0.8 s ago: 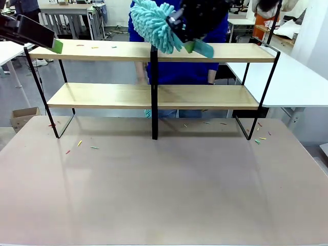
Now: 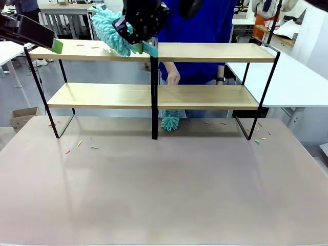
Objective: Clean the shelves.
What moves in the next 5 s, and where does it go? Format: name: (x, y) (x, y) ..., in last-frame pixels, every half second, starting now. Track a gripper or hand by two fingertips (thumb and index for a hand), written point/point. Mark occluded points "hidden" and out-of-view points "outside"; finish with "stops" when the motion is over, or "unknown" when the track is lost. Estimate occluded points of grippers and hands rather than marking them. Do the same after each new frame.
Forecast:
teal microfiber duster with flat handle: (121, 33) (119, 28) (125, 31) (114, 36) (106, 41) (106, 44) (106, 47) (120, 43) (155, 30) (182, 9) hidden
teal fluffy duster: (171, 110) (217, 110) (233, 109) (214, 103) (198, 97) hidden hidden hidden (166, 108) (172, 109) (165, 109)
small pink scrap: (80, 45) (80, 45) (80, 45) (80, 45) (78, 54) (68, 99) (57, 145) (51, 172) stops
small yellow scrap: (95, 48) (95, 48) (95, 48) (92, 48) (88, 55) (76, 91) (64, 127) (57, 148) stops
small light blue scrap: hidden (114, 47) (114, 47) hidden hidden hidden hidden (56, 168) stops
small pale scrap: (185, 126) hidden hidden hidden (251, 127) stops
small pink scrap: (223, 124) hidden hidden hidden (246, 128) stops
hand on the left: (175, 85)/(171, 89) (210, 86)/(207, 90) (222, 84)/(218, 89) (199, 84)/(196, 89) (179, 86)/(175, 91) (168, 96)/(164, 101) (157, 105)/(154, 110) (154, 107)/(151, 112) (165, 97)/(162, 102) (172, 97)/(169, 101) (165, 97)/(162, 101)
hand on the right: (216, 100)/(217, 107) (216, 100)/(217, 107) (218, 100)/(218, 107) (219, 102)/(219, 108) (219, 103)/(220, 109) (217, 106)/(218, 112) (215, 109)/(216, 115) (215, 111)/(216, 116) (219, 110)/(217, 115) (225, 105)/(223, 111) (221, 106)/(218, 112)
robot's right gripper: (145, 49)/(141, 50) (141, 44)/(137, 46) (144, 48)/(140, 49) (138, 55)/(134, 56) (119, 58)/(115, 59) (123, 58)/(120, 59) (153, 43)/(152, 43) (176, 47)/(175, 46) (215, 43)/(214, 42) (245, 18)/(244, 17) outside

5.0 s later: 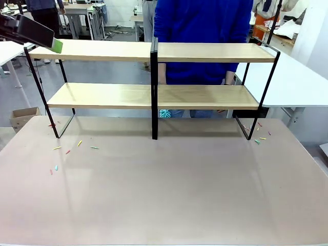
teal microfiber duster with flat handle: hidden (324, 4) (322, 5) (322, 6) (322, 6) (282, 145) (237, 159) (229, 171) (227, 173) (220, 184) (218, 187)
teal fluffy duster: (165, 109) (148, 109) (140, 110) (147, 110) (152, 110) (158, 110) (158, 110) (157, 110) (155, 110) stops
hand on the left: (165, 97)/(162, 101) (146, 97)/(143, 102) (137, 98)/(134, 103) (143, 98)/(141, 103) (148, 99)/(147, 104) (154, 99)/(152, 104) (154, 99)/(152, 104) (153, 99)/(151, 104) (151, 100)/(149, 106) (149, 102)/(147, 109) (147, 102)/(146, 109)
hand on the right: (221, 106)/(218, 112) (196, 106)/(192, 112) (193, 105)/(190, 111) (200, 103)/(198, 109) (206, 101)/(204, 108) (213, 100)/(212, 107) (214, 100)/(212, 107) (212, 100)/(210, 107) (209, 100)/(207, 107) (206, 101)/(204, 108) (205, 101)/(203, 108)
robot's left gripper: (60, 48)/(26, 39) (60, 48)/(26, 39) (60, 48)/(26, 39) (60, 48)/(26, 39) (60, 48)/(26, 39) (73, 105)/(58, 106) (51, 126)/(60, 142) (54, 133)/(62, 151) (51, 130)/(60, 148) stops
robot's right gripper: outside outside outside outside outside outside (288, 170)/(289, 172) (279, 179)/(281, 181) (277, 174)/(282, 181) (300, 150)/(306, 155) outside

